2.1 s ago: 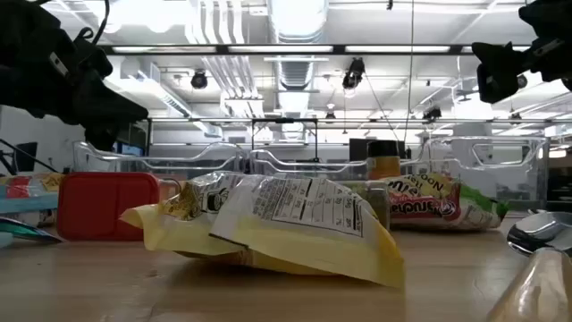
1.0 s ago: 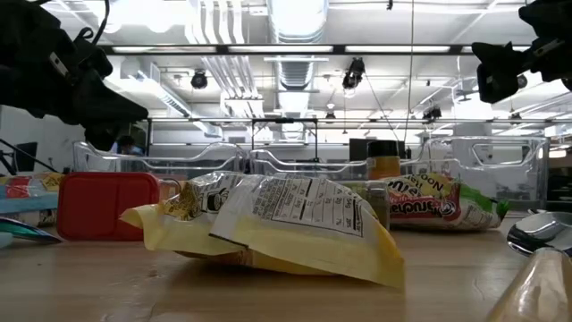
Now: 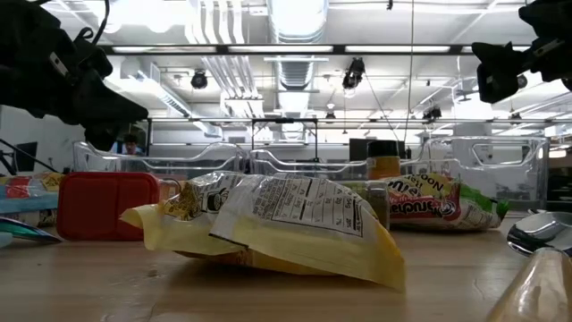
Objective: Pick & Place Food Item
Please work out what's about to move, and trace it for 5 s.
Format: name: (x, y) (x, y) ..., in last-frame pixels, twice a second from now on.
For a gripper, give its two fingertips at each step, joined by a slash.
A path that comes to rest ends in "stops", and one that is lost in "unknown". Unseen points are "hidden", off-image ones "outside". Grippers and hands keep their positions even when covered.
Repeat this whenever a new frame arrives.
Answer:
robot's left gripper: (146, 117)/(145, 116) (148, 114)/(148, 113) (160, 21)/(160, 19) outside outside outside outside (161, 1)/outside (159, 10)/(159, 8) stops
robot's right gripper: (516, 16)/(472, 48) (516, 17)/(471, 48) outside/(454, 32) outside outside outside outside/(364, 11) (369, 76)/(384, 91) (368, 111)/(386, 118) (375, 123)/(394, 129) (371, 141)/(388, 145)

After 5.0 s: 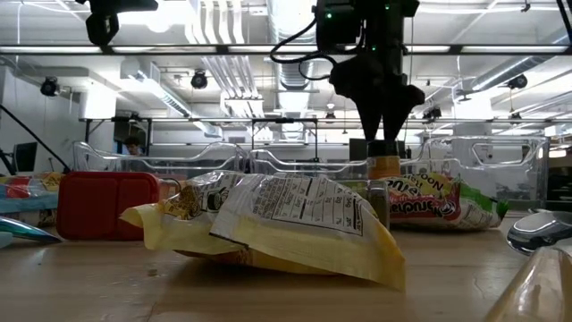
orange spice bottle with black cap: (383, 182) (383, 182) (384, 182) (377, 140) (395, 110) (420, 129) (435, 150) (435, 176) (436, 182) stops
robot's right gripper: (371, 141)/(388, 145) (374, 150)/(390, 152) (380, 151)/(392, 152) (373, 112)/(384, 119) (396, 53)/(406, 64) (417, 89)/(426, 92) (428, 130)/(437, 131) (431, 156)/(439, 155) (432, 160)/(441, 159) (431, 161)/(445, 161) (431, 130)/(451, 132)

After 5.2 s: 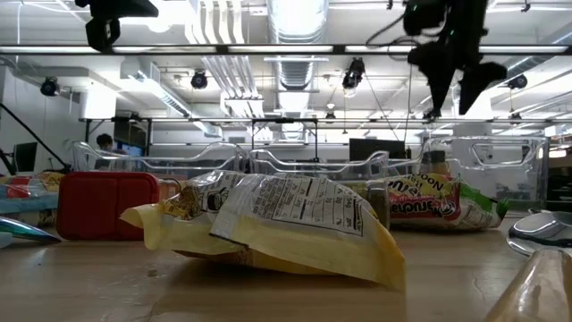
red and green Maruchan ramen packet: (440, 202) (440, 202) (440, 202) (440, 202) (440, 202) (441, 203) (437, 185) (422, 135) (408, 86) (370, 83) (338, 89)
yellow ramen packet: (270, 228) (270, 228) (270, 228) (270, 228) (270, 228) (270, 228) (266, 229) (257, 230) (248, 231) stops
robot's left gripper: (160, 17)/(161, 15) (168, 23)/(168, 21) (168, 22)/(168, 20) (163, 23)/(163, 21) (156, 26)/(155, 23) (155, 26)/(155, 23) (153, 29)/(153, 27) stops
robot's right gripper: (437, 107)/(461, 113) (444, 69)/(467, 84) (476, 36)/(459, 54) (470, 96)/(446, 105) (485, 175)/(444, 163) (468, 208)/(442, 189) (460, 190)/(459, 189) (439, 109)/(439, 109) (396, 29)/(396, 29) (366, 26)/(366, 26) (335, 56)/(335, 56)

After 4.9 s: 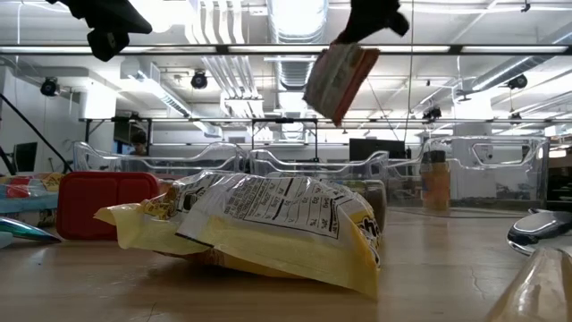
red and green Maruchan ramen packet: (340, 81) (333, 118) (339, 144) (342, 160) (347, 176) (349, 182) (346, 187) (344, 190) stops
robot's left gripper: (151, 32)/(150, 30) (150, 32)/(150, 30) (150, 32)/(150, 30) (150, 32)/(150, 30) (150, 33)/(150, 30) (148, 35)/(148, 33) (148, 35)/(148, 33) (148, 35)/(148, 33) (148, 35)/(148, 33) (148, 35)/(147, 33) (139, 26)/(139, 24)
robot's right gripper: (341, 49)/(341, 49) (331, 86)/(331, 86) (334, 113)/(334, 113) (338, 132)/(338, 132) (337, 153)/(337, 153) (336, 158)/(336, 158) (342, 166)/(342, 166) (341, 170)/(341, 170) (344, 176)/(344, 176) (340, 175)/(346, 177) (329, 151)/(338, 156)

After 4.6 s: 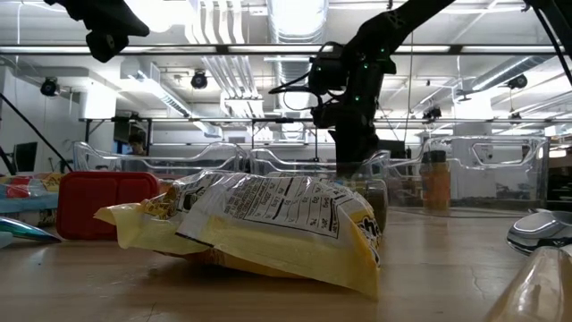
iridescent metal spoon: (18, 229) (18, 229) (18, 229) (18, 229) (18, 229) (18, 229) (19, 229) (19, 229) (20, 221) (20, 200) (22, 147)
robot's left gripper: (148, 35)/(147, 33) (139, 27)/(138, 24) outside (79, 63)/(69, 43) (49, 65)/(21, 35) outside outside outside outside outside outside
robot's right gripper: (339, 174)/(347, 177) (325, 140)/(334, 145) (313, 53)/(320, 70) (358, 28)/(365, 50) (387, 33)/(392, 55) (396, 14)/(400, 38) stops

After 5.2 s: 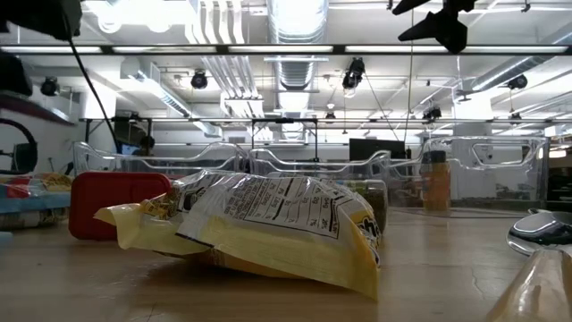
iridescent metal spoon: (25, 106) (67, 58) (115, 70) (164, 97) (184, 126) (181, 152) hidden hidden hidden hidden hidden
clear plastic bin: (159, 178) (159, 178) (159, 178) (159, 178) (159, 178) (159, 178) (155, 178) (147, 178) (140, 178) (131, 178) (129, 178)
robot's left gripper: outside (79, 55)/(79, 52) (169, 57)/(169, 55) (186, 97)/(186, 96) (191, 129)/(191, 129) (184, 157)/(184, 157) (172, 180)/(172, 180) (160, 192)/(159, 191) (159, 195)/(158, 195) (149, 200)/(149, 199) (149, 200)/(149, 199)
robot's right gripper: (392, 16)/(397, 39) (385, 15)/(391, 39) (381, 9)/(386, 33) (386, 15)/(390, 37) (391, 22)/(395, 43) (391, 22)/(395, 43) (389, 20)/(393, 42) (389, 20)/(393, 41) stops

